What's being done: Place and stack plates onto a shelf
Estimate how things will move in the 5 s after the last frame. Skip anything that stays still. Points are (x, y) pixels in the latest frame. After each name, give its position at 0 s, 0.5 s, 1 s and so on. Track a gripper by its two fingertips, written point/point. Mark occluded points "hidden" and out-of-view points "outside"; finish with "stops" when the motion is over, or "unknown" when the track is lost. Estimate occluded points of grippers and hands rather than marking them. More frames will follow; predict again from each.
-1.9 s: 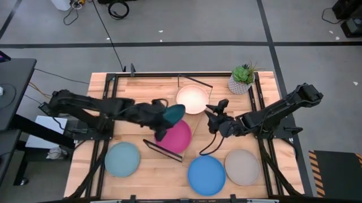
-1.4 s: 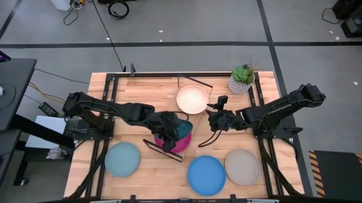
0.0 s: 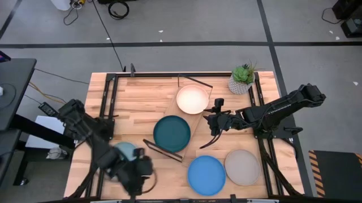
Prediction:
light teal plate: (122, 159) (123, 159) (124, 158) (125, 156) (137, 166) (151, 136) (165, 89) (185, 104) (192, 100) (193, 96) (192, 100)
robot's left gripper: (150, 171)/(149, 177) (127, 167)/(130, 172) (133, 165)/(137, 169) (133, 165)/(136, 168) (136, 181)/(136, 181) (146, 163)/(145, 164) (168, 106)/(168, 107) (174, 120)/(174, 120) (178, 112)/(178, 112) (184, 108)/(184, 109) (183, 105)/(181, 109)
robot's right gripper: (203, 116)/(204, 110) (202, 115)/(202, 110) (199, 115)/(200, 110) (199, 115)/(199, 110) (199, 115)/(200, 110) (200, 116)/(200, 110) (207, 119)/(208, 113) (208, 121)/(209, 116) stops

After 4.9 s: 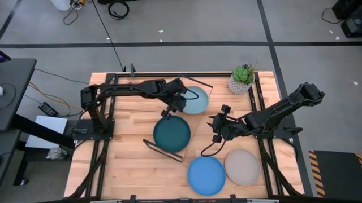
bright blue plate: (206, 175) (206, 175) (206, 175) (206, 175) (206, 175) (206, 175) (207, 175) (208, 172) (209, 164) (202, 143) (194, 137)
robot's left gripper: (183, 107)/(182, 109) (183, 117)/(181, 122) (168, 157)/(165, 162) (161, 157)/(158, 163) (161, 153)/(158, 158) (155, 162)/(152, 167) (155, 162)/(152, 167) (155, 162)/(152, 167) (156, 161)/(153, 166) (158, 156)/(155, 162) (161, 138)/(161, 143)
robot's right gripper: (207, 123)/(209, 117) (207, 123)/(209, 117) (206, 141)/(206, 135) (206, 158)/(205, 152) (208, 160)/(208, 152) (211, 159)/(211, 153) (211, 158)/(211, 154) (209, 154)/(209, 154) (210, 148)/(210, 148) (209, 126)/(209, 126) (187, 113)/(187, 113)

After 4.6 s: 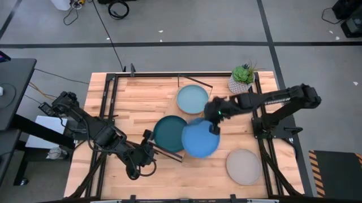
bright blue plate: (201, 138) (192, 137) (183, 136) (174, 134) stops
gray plate: (244, 167) (244, 167) (244, 167) (244, 167) (244, 167) (244, 167) (243, 165) (241, 162) (240, 159) (223, 139) (203, 114)
robot's left gripper: (159, 154)/(156, 160) (161, 135)/(160, 141) (161, 132)/(161, 137) (160, 133)/(161, 139) (160, 132)/(160, 138) (159, 131)/(159, 137) (160, 129)/(160, 134) (160, 125)/(160, 130) (160, 128)/(160, 134) (160, 136)/(160, 142) (162, 137)/(161, 143)
robot's right gripper: (205, 120)/(205, 120) (183, 114)/(183, 114) (172, 117)/(172, 115) (180, 117)/(179, 113) (202, 141)/(201, 138) (222, 152)/(220, 148) (231, 153)/(229, 148) (234, 154)/(232, 149) (234, 147)/(234, 146) (221, 120)/(221, 120) (189, 99)/(188, 99)

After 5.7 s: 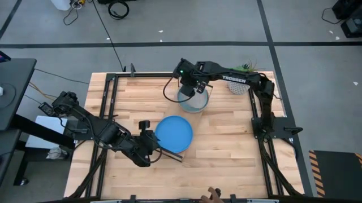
robot's left gripper: (160, 141)/(160, 146) (159, 141)/(160, 147) (156, 140)/(156, 145) (159, 126)/(159, 132) (161, 123)/(160, 129) (169, 114)/(169, 119) (173, 101)/(172, 106) (181, 99)/(181, 103) (180, 98)/(180, 101) (168, 102)/(167, 105) (152, 106)/(152, 108)
robot's right gripper: (183, 84)/(182, 84) (182, 89)/(181, 87) (184, 82)/(183, 80) (194, 90)/(194, 90) (192, 103)/(192, 103) (196, 115)/(196, 115) (196, 125)/(196, 125) (200, 130)/(200, 130) (202, 131)/(202, 131) (206, 126)/(206, 126) (216, 114)/(216, 114)

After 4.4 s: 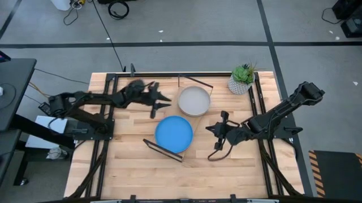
robot's left gripper: (172, 101)/(171, 105) (155, 106)/(155, 108) (150, 111)/(150, 112) (144, 118)/(144, 118) (144, 127)/(144, 127) (141, 130)/(141, 131) stops
robot's right gripper: (206, 128)/(206, 128) (213, 116)/(213, 116) (222, 111)/(222, 111) (224, 114)/(224, 114) (226, 110)/(227, 109) stops

